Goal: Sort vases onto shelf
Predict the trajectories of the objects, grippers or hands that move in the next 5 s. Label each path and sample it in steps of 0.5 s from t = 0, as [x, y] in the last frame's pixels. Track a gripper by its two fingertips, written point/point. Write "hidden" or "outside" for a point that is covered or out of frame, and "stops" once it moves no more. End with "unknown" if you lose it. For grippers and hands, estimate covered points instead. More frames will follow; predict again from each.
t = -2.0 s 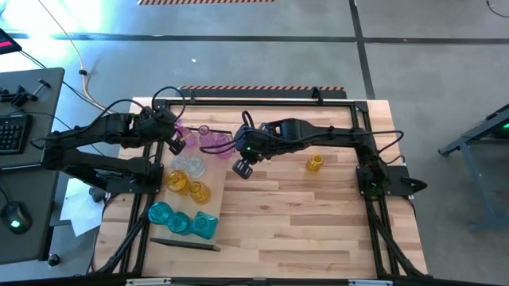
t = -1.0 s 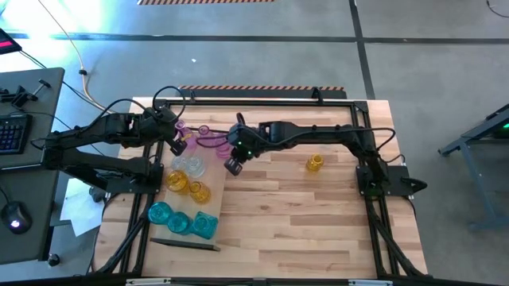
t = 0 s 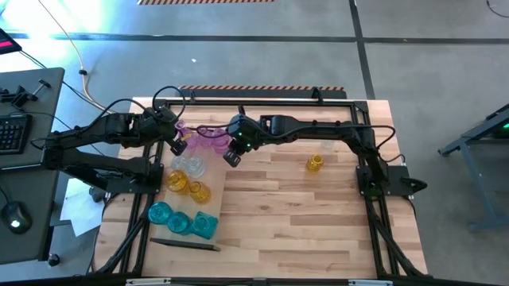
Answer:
robot's left gripper: [179, 128]/[179, 128] [179, 127]/[179, 127] [176, 126]/[176, 126] [175, 132]/[175, 132] [166, 142]/[166, 142] [159, 145]/[159, 145] [159, 146]/[159, 146] [159, 147]/[159, 147] [168, 145]/[168, 145] [185, 131]/[185, 131] [186, 122]/[186, 122]
robot's right gripper: [229, 147]/[229, 147] [229, 144]/[229, 144] [233, 147]/[233, 147] [237, 150]/[237, 150] [225, 192]/[225, 192] [224, 215]/[224, 215] [215, 224]/[215, 224] [235, 212]/[235, 212] [257, 179]/[257, 179] [296, 144]/[301, 140] [329, 149]/[338, 145]

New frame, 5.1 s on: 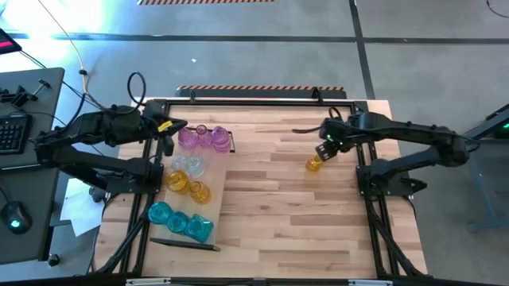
amber glass vase: [314, 164] [314, 164] [314, 162] [311, 164] [289, 165] [267, 166] [248, 169] [234, 175] [223, 177] [218, 173] [216, 173]
robot's left gripper: [188, 123]/[188, 123] [191, 122]/[193, 125] [189, 119]/[193, 124] [189, 118]/[192, 123] [189, 118]/[192, 123] [189, 118]/[192, 123] [191, 126]/[194, 131] [197, 149]/[198, 154] [209, 158]/[209, 163] [209, 162]/[208, 167] [207, 167]/[207, 172]
robot's right gripper: [328, 149]/[337, 145] [315, 155]/[323, 150] [319, 159]/[327, 154] [314, 162]/[322, 157] [317, 160]/[317, 159] [294, 160]/[294, 160] [249, 170]/[249, 170] [239, 175]/[239, 175] [234, 169]/[234, 169] [229, 165]/[229, 165] [226, 163]/[226, 163]

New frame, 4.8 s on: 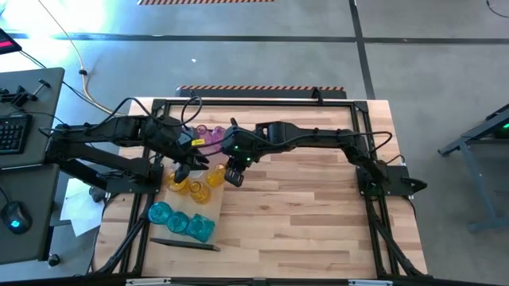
robot's left gripper: [208, 163]/[208, 168] [206, 174]/[206, 179] [207, 166]/[208, 171] [207, 165]/[208, 170] [205, 167]/[206, 171] [204, 168]/[205, 173] [204, 164]/[205, 169] [206, 163]/[205, 169] [206, 167]/[204, 173] stops

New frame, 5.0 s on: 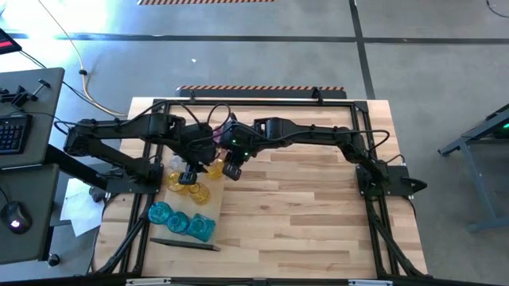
robot's left gripper: [208, 167]/[207, 173] [207, 170]/[206, 175] [208, 169]/[207, 174] [208, 168]/[207, 173] [207, 164]/[206, 170] [209, 157]/[208, 163] [209, 157]/[209, 163] [208, 160]/[207, 166] [205, 163]/[204, 168] [203, 160]/[202, 166] [201, 160]/[200, 166]
robot's right gripper: [225, 160]/[225, 159] [224, 159]/[224, 159] [222, 160]/[223, 159] [219, 162]/[220, 160] [219, 162]/[220, 160] [219, 163]/[220, 161] [219, 165]/[220, 163] [217, 164]/[218, 161] [215, 165]/[215, 163] stops

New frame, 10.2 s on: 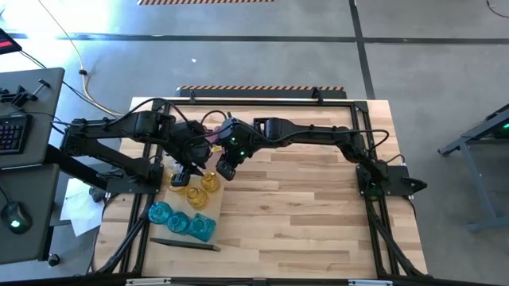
robot's left gripper: [204, 169]/[202, 175] [205, 172]/[203, 177] [206, 161]/[204, 167] [181, 177]/[180, 177] [188, 180]/[186, 184] [193, 184]/[190, 190] [196, 185]/[194, 191] [195, 185]/[193, 191] [197, 191]/[195, 197] stops

